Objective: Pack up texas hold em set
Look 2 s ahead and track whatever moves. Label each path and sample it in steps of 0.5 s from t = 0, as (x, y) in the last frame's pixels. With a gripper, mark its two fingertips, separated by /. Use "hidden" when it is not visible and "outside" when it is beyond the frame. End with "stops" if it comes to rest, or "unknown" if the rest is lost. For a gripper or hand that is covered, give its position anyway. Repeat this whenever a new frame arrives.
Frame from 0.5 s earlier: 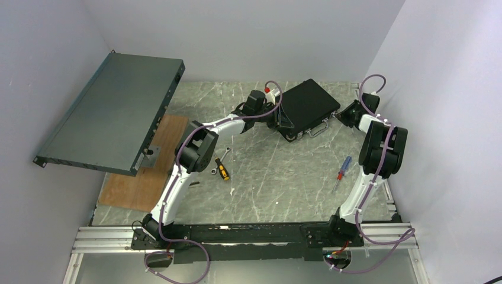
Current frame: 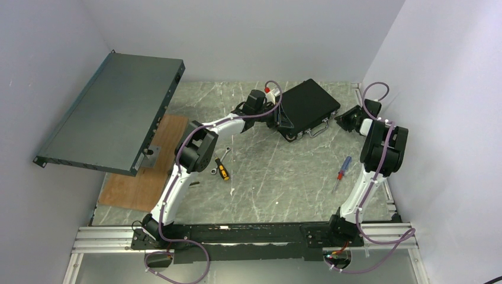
robot's left gripper: (290, 128)/(292, 127) (289, 128)/(292, 127) (277, 130)/(285, 130) (255, 115)/(269, 126) (195, 124)/(215, 140)
robot's right gripper: (336, 119)/(337, 122) (336, 118)/(338, 125) (306, 117)/(316, 123) (286, 139)/(305, 140) (298, 144)/(318, 142)

